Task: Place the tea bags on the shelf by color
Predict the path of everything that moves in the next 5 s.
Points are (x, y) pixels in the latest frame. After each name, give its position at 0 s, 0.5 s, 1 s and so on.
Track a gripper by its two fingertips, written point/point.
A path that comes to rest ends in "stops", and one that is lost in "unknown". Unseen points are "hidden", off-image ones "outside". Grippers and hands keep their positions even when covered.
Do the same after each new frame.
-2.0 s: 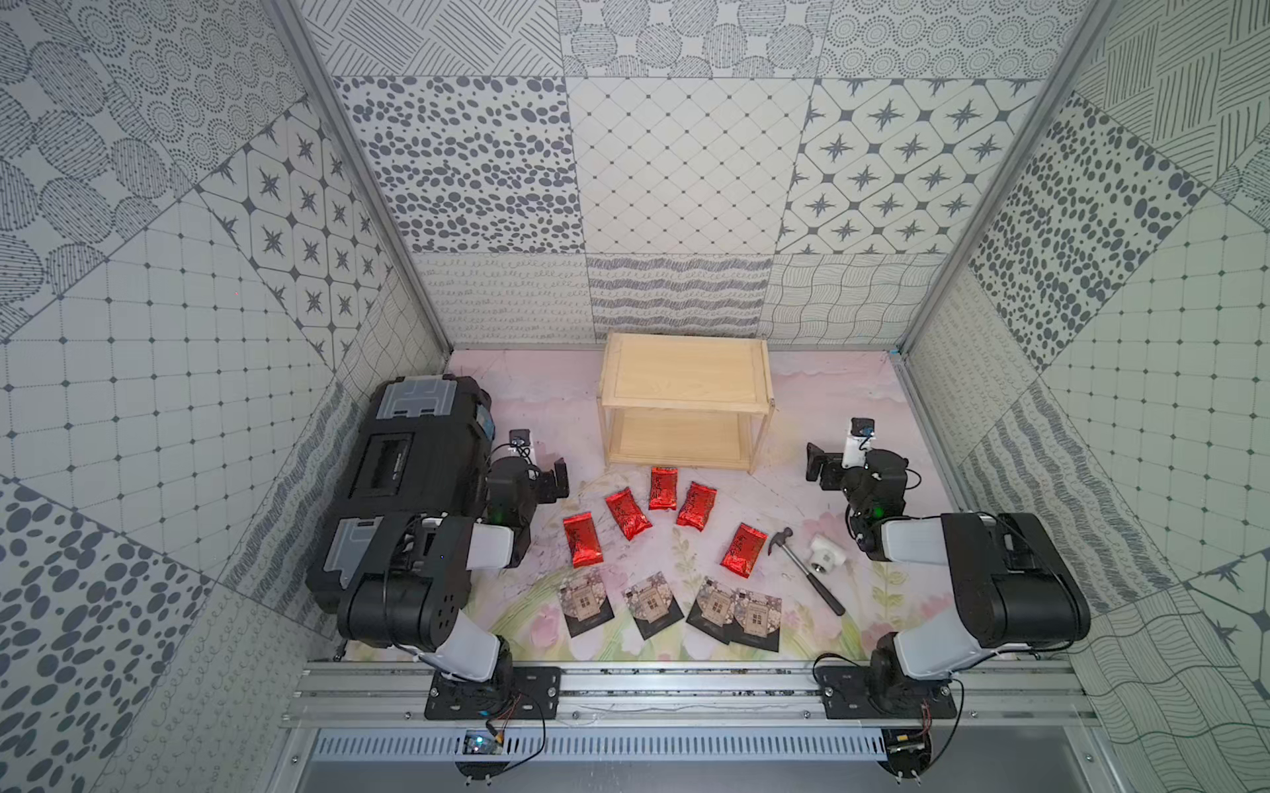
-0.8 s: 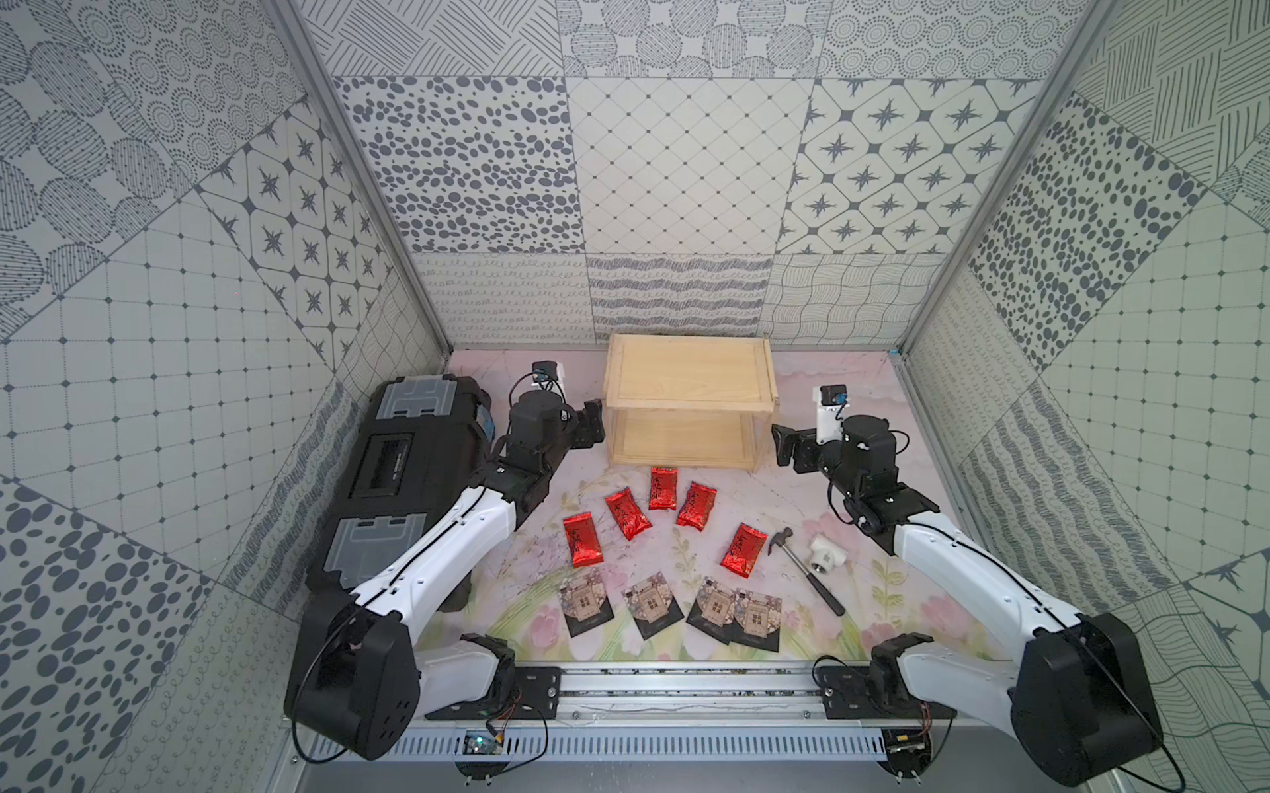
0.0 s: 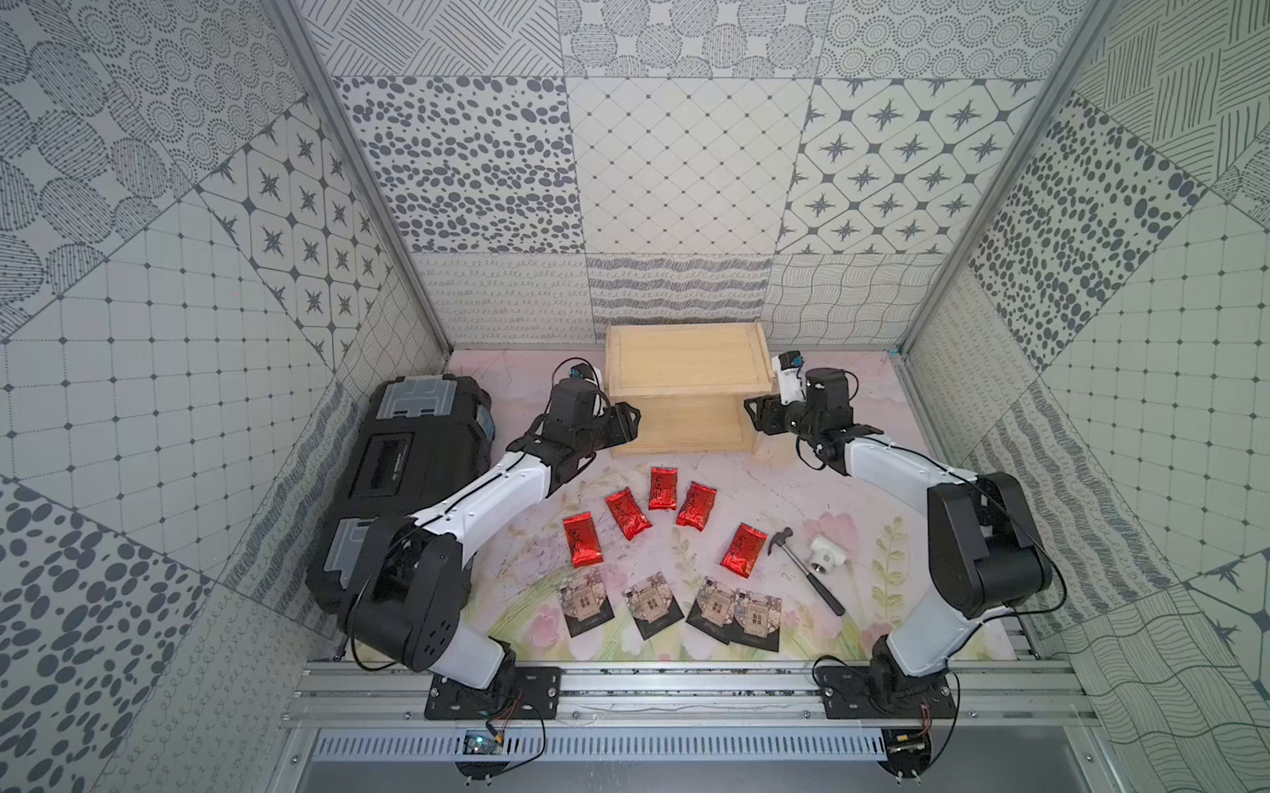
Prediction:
red tea bag: (744, 549) (744, 549) (744, 549) (744, 549) (743, 549) (738, 545) (738, 545) (745, 537) (756, 440) (745, 338) (730, 318)
robot's right gripper: (743, 404)/(768, 400) (731, 384)/(755, 381) (736, 421)/(770, 420) (734, 546)/(774, 551) (725, 549)/(764, 555) (722, 534)/(747, 537) (718, 540)/(750, 539) (726, 545)/(751, 543) (747, 452)/(772, 452) (732, 336)/(755, 333) (722, 327)/(746, 322)

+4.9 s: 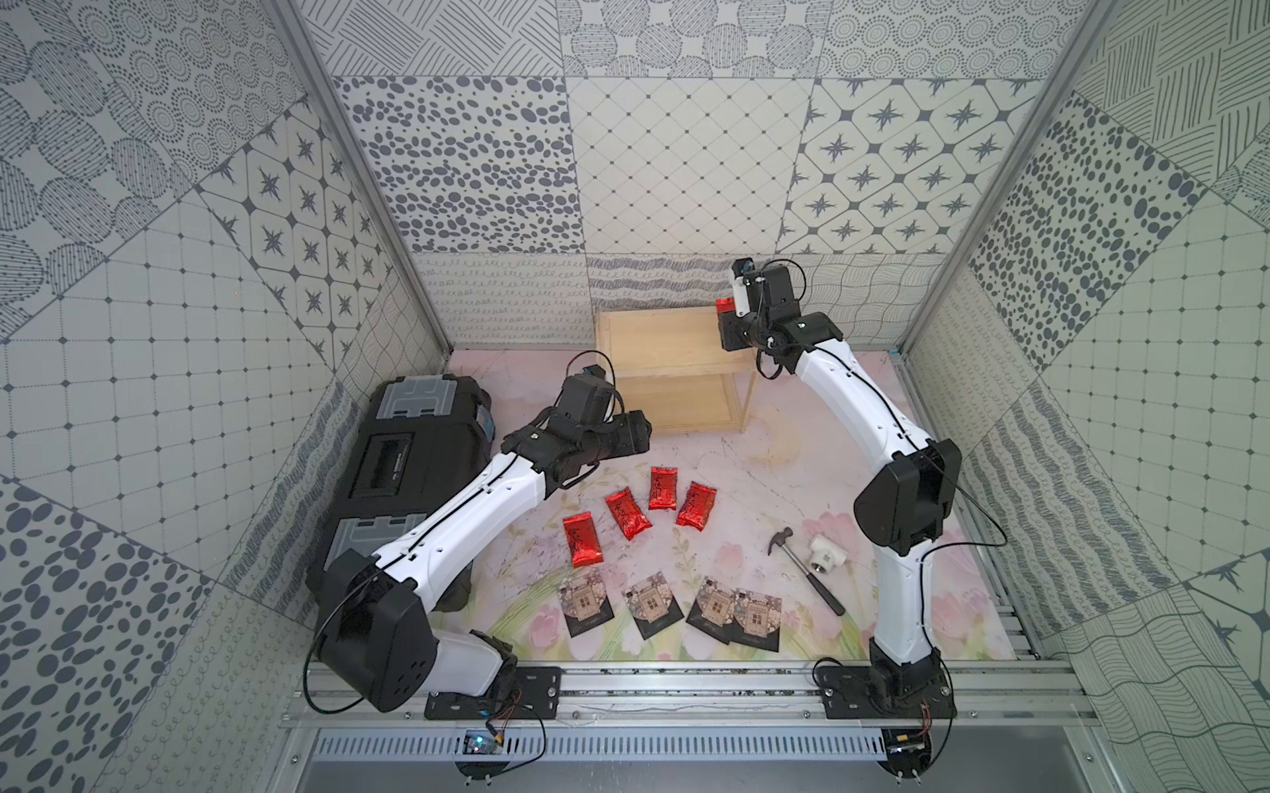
red tea bag: (696, 506) (696, 506) (696, 506) (696, 506) (696, 506) (698, 506) (703, 506) (706, 505) (705, 504) (716, 490) (713, 386)
robot's left gripper: (611, 432)/(649, 427) (611, 434)/(649, 429) (610, 436)/(649, 431) (605, 437)/(644, 431) (596, 451)/(635, 446) stops
robot's right gripper: (721, 325)/(746, 320) (721, 332)/(747, 328) (718, 336)/(749, 331) (712, 359)/(749, 351) (686, 502)/(725, 492) (680, 503)/(721, 497) (695, 510)/(732, 504) (690, 506)/(724, 495) (694, 508)/(718, 500) (707, 497)/(730, 491) (702, 393)/(728, 388)

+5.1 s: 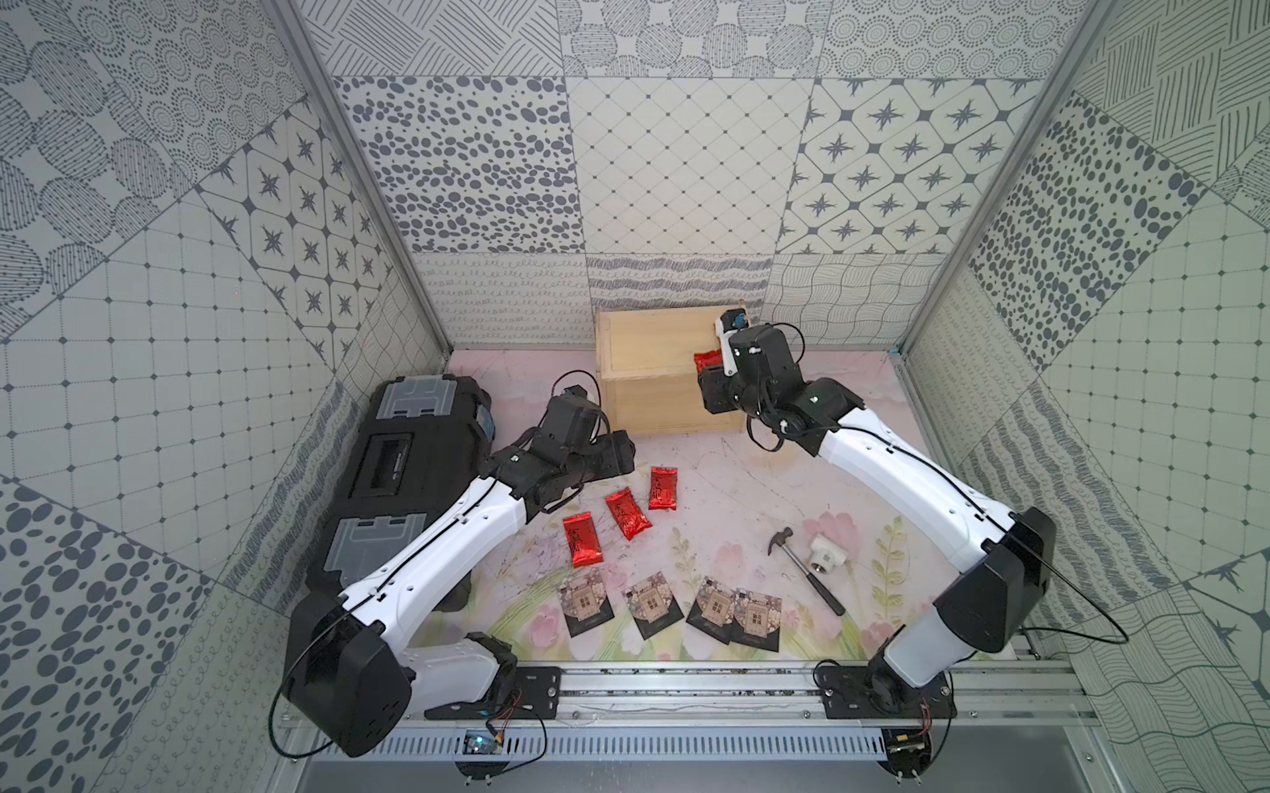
red tea bag: (712, 371) (695, 335) (696, 333) (696, 337) hidden hidden (696, 337) stops
robot's right gripper: (701, 377)/(727, 373) (688, 338)/(713, 334) (689, 337)/(715, 332) (687, 332)/(716, 327) (683, 330)/(712, 324) (667, 325)/(705, 309) (670, 323)/(708, 305) (674, 322)/(711, 306) (677, 326)/(714, 310) (679, 326)/(716, 311) (661, 336)/(702, 320)

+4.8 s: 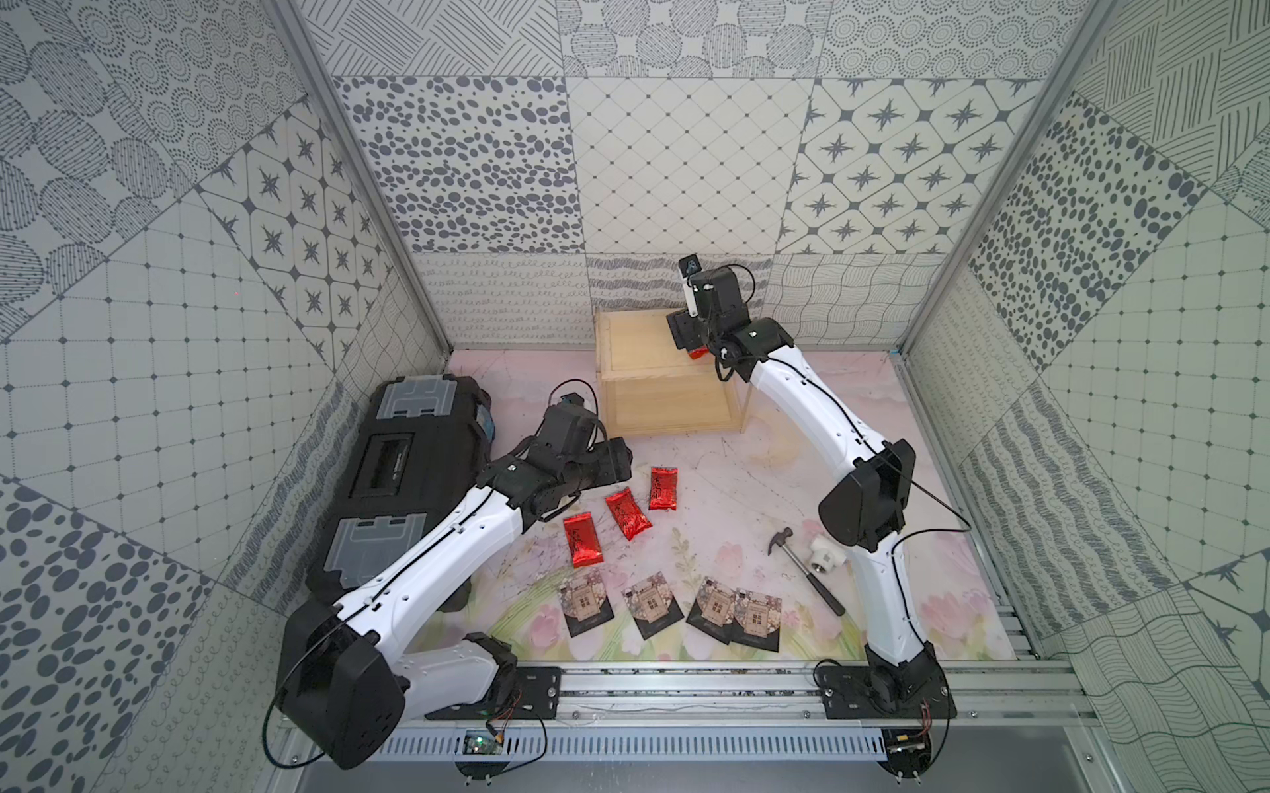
red tea bag: (663, 488) (663, 488) (663, 488) (663, 488) hidden hidden hidden (657, 327) (655, 321) (659, 334) (662, 340)
robot's right gripper: (675, 319)/(714, 303) (650, 437)/(686, 424) (645, 479)/(681, 476) (645, 486)/(680, 484) (653, 489)/(683, 487) (662, 492)/(686, 489) (678, 462)/(704, 459) (653, 344)/(680, 339) (648, 325)/(676, 318) stops

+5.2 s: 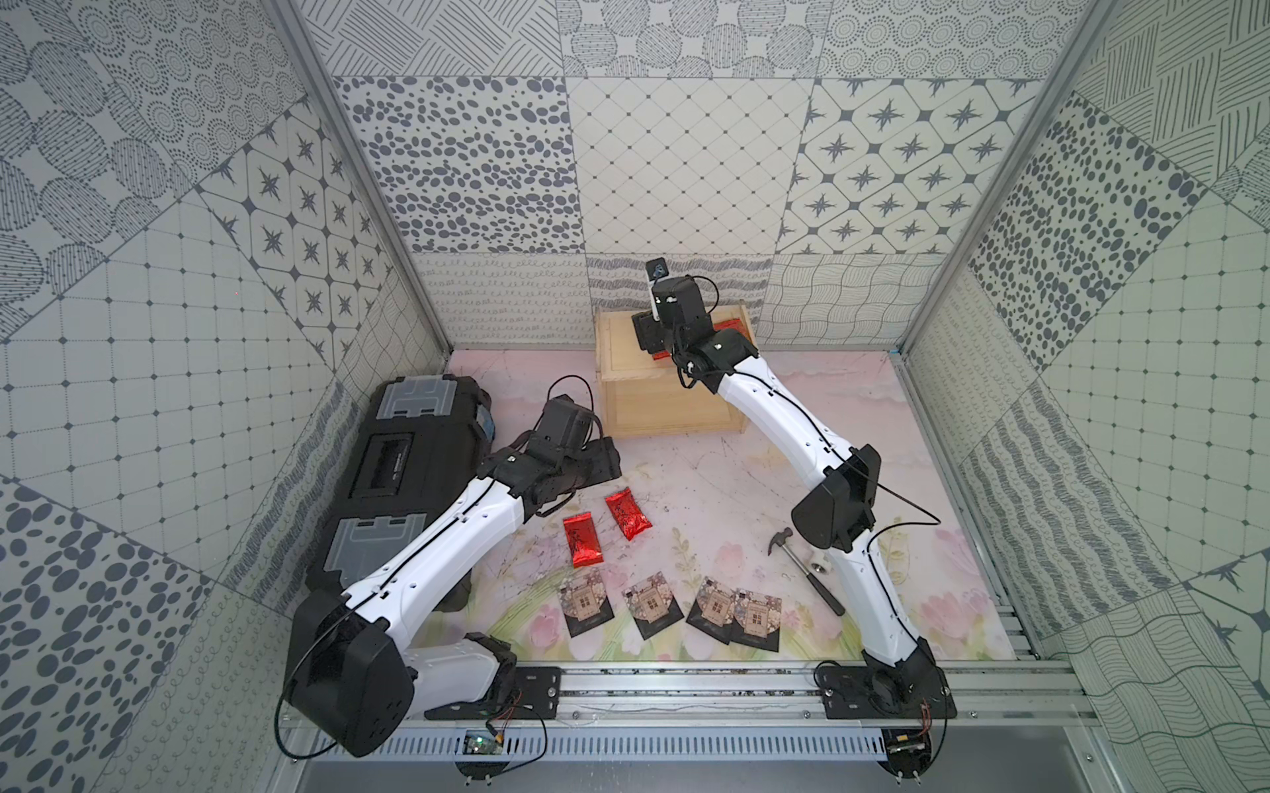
red tea bag: (627, 513) (627, 513) (627, 513) (627, 513) (627, 513) (627, 513) (627, 513) (627, 513) (627, 513) (627, 513) (637, 477)
robot's left gripper: (582, 465)/(617, 455) (583, 467)/(618, 458) (583, 468)/(618, 458) (583, 469)/(618, 459) (582, 469)/(617, 459) (575, 475)/(608, 464) (559, 483)/(593, 469) stops
robot's right gripper: (640, 317)/(677, 306) (639, 335)/(677, 317) (645, 330)/(684, 314) (648, 332)/(685, 316) (650, 327)/(689, 310) (634, 386)/(671, 364) (620, 512)/(652, 491) (618, 528)/(650, 507) (613, 524)/(644, 505) (616, 520)/(640, 506) (627, 512)/(650, 500)

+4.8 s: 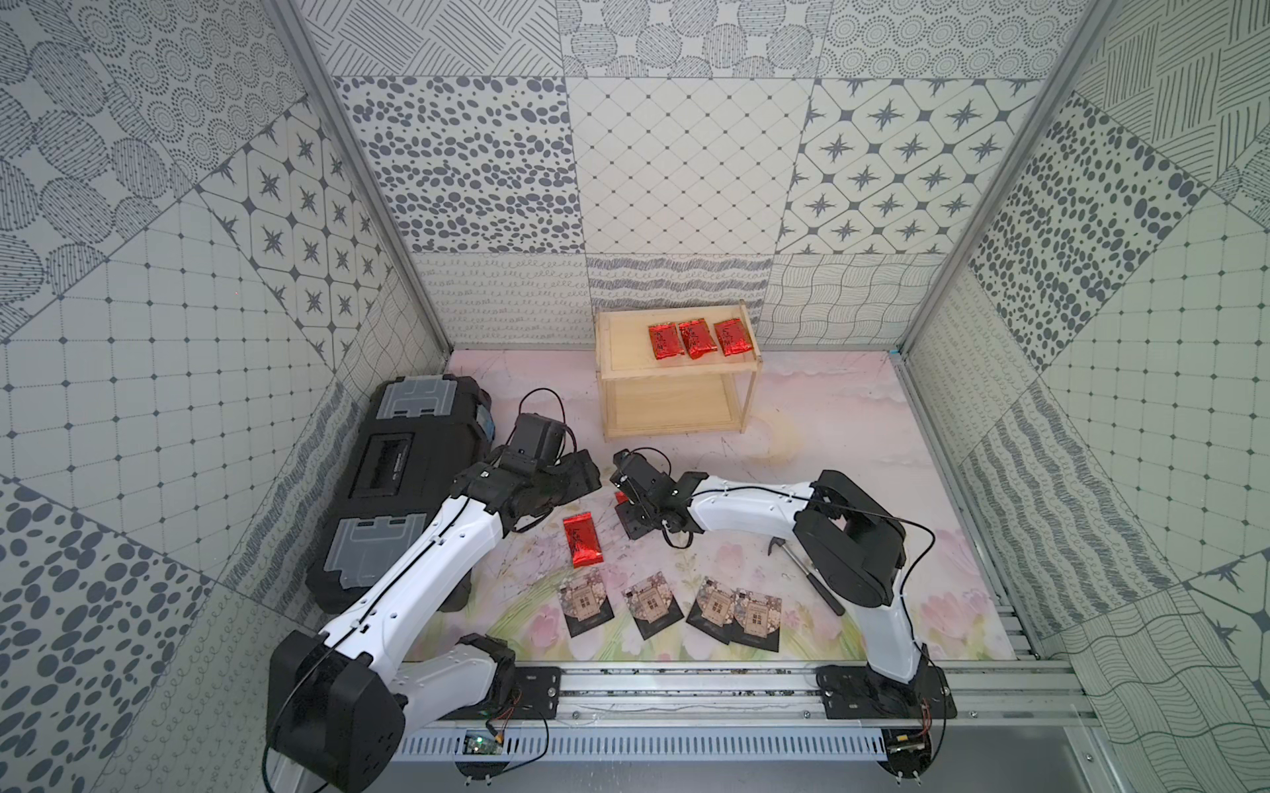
red tea bag: (633, 511) (642, 425) (635, 357) (627, 328) hidden hidden hidden (637, 341) stops
robot's left gripper: (559, 487)/(597, 470) (561, 475)/(598, 458) (561, 473)/(598, 456) (562, 475)/(599, 458) (561, 475)/(597, 458) (560, 475)/(596, 458) (559, 476)/(595, 459) (566, 501)/(604, 486) (565, 525)/(606, 511) (567, 542)/(607, 531) (572, 545)/(604, 536)
robot's right gripper: (623, 518)/(645, 506) (632, 469)/(657, 460) (623, 341)/(650, 333) (615, 335)/(640, 326) (622, 334)/(647, 325) (620, 338)/(647, 329) (612, 336)/(645, 326) (666, 394)/(704, 379) (693, 459)/(728, 447) stops

